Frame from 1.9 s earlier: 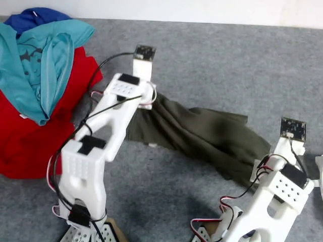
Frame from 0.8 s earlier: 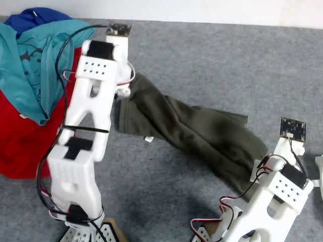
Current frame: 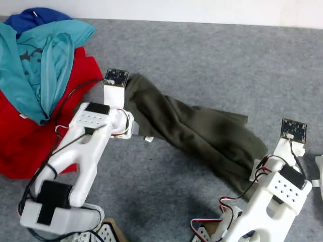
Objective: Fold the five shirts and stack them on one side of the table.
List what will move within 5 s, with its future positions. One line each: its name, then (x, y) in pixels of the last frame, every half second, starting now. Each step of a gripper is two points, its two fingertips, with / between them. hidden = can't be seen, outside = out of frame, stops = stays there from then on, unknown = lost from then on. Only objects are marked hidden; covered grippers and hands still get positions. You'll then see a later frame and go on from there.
dark olive green T-shirt: (194, 133) (194, 133) (194, 133) (193, 132) (192, 130) (192, 131) (191, 131) (191, 130) (193, 128) (198, 122) (199, 122)
left gripper: (127, 126)/(114, 124) (128, 124)/(118, 122) (128, 122)/(123, 121) (123, 111)/(119, 110) (115, 98)/(111, 98) (115, 104)/(111, 103) (116, 104)/(112, 104) (116, 105)/(112, 105) (117, 107)/(113, 107) stops
right gripper: (261, 172)/(266, 174) (256, 174)/(263, 175) (251, 175)/(260, 177) (247, 172)/(258, 174) (247, 165)/(259, 167) (253, 153)/(264, 156) (249, 156)/(257, 158) (244, 159)/(250, 161) (259, 141)/(263, 143) (271, 119)/(275, 121) (264, 128)/(270, 130)

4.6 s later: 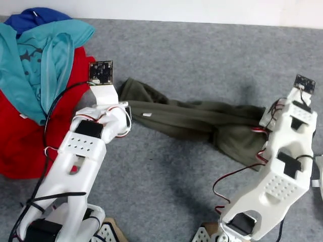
dark olive green T-shirt: (199, 122) (198, 122) (198, 122) (197, 122) (197, 122) (197, 122) (195, 120) (189, 117) (186, 110) (168, 116) (153, 150)
left gripper: (119, 108)/(115, 108) (118, 108)/(114, 108) (118, 108)/(114, 108) (118, 108)/(114, 108) (118, 108)/(114, 108) (118, 108)/(114, 107) (115, 98)/(111, 98) (106, 92)/(101, 92) (89, 72)/(84, 74) (51, 75)/(41, 77) (20, 106)/(8, 110)
right gripper: (273, 115)/(277, 117) (262, 131)/(268, 133) (251, 147)/(260, 149) (243, 159)/(253, 161) (245, 160)/(252, 162) (247, 161)/(252, 162) (248, 160)/(252, 162) (263, 152)/(267, 153) (297, 130)/(301, 133) (319, 124)/(321, 129) (319, 152)/(322, 156)

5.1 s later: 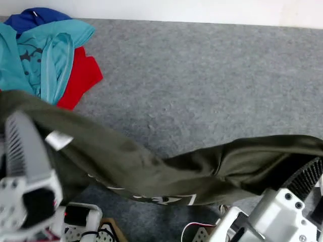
dark olive green T-shirt: (151, 157) (162, 138) (172, 118) (179, 96) (186, 71) (179, 77) (173, 83) (173, 92) (172, 100) (171, 105) (170, 106)
left gripper: (15, 113)/(3, 117) (53, 81)/(44, 84) (91, 50)/(85, 52) (110, 22)/(105, 23) (115, 0)/(110, 1) (112, 8)/(107, 10) (108, 14)/(103, 16) (104, 48)/(99, 49) (100, 77)/(96, 78) (100, 95)/(95, 95) (93, 100)/(89, 100)
right gripper: (319, 158)/(322, 162) (301, 123)/(305, 126) (284, 88)/(288, 91) (276, 55)/(281, 57) (279, 18)/(284, 20) (257, 24)/(262, 26) (241, 34)/(246, 36) (241, 57)/(246, 58) (243, 76)/(248, 77) (243, 101)/(248, 102) (234, 129)/(238, 129)

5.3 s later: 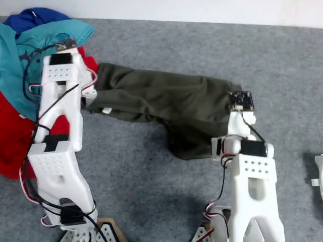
left gripper: (89, 103)/(85, 103) (85, 99)/(81, 99) (86, 94)/(82, 94) (99, 91)/(86, 95) (103, 95)/(85, 100) (82, 108)/(77, 107) (77, 97)/(68, 96) (89, 85)/(79, 85) (108, 79)/(99, 78) (111, 78)/(102, 77) (110, 78)/(102, 77)
right gripper: (228, 146)/(233, 146) (227, 151)/(232, 151) (223, 154)/(228, 154) (221, 156)/(227, 156) (223, 154)/(231, 153) (227, 144)/(236, 144) (230, 137)/(240, 137) (233, 116)/(243, 118) (225, 100)/(233, 102) (226, 102)/(233, 103) (238, 103)/(245, 105)

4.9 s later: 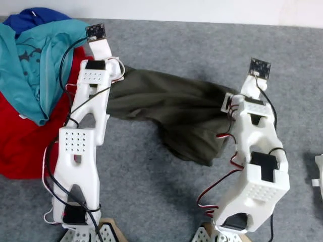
right gripper: (235, 103)/(241, 105) (237, 110)/(245, 112) (220, 133)/(229, 133) (209, 153)/(219, 149) (200, 158)/(209, 153) (203, 153)/(212, 148) (201, 148)/(209, 142) (199, 154)/(207, 148) (201, 149)/(205, 145) (207, 138)/(211, 136) (212, 127)/(216, 125)

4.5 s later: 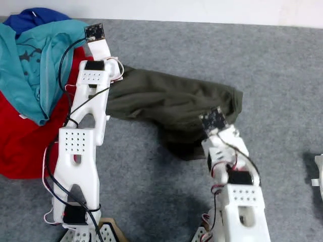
right gripper: (207, 138)/(211, 136) (212, 126)/(217, 125) (217, 115)/(222, 114) (222, 103)/(227, 103) (223, 97)/(228, 96) (224, 90)/(229, 90) (213, 99)/(220, 98) (199, 112)/(207, 110) (188, 121)/(197, 118) (192, 107)/(199, 105) (197, 97)/(203, 96)

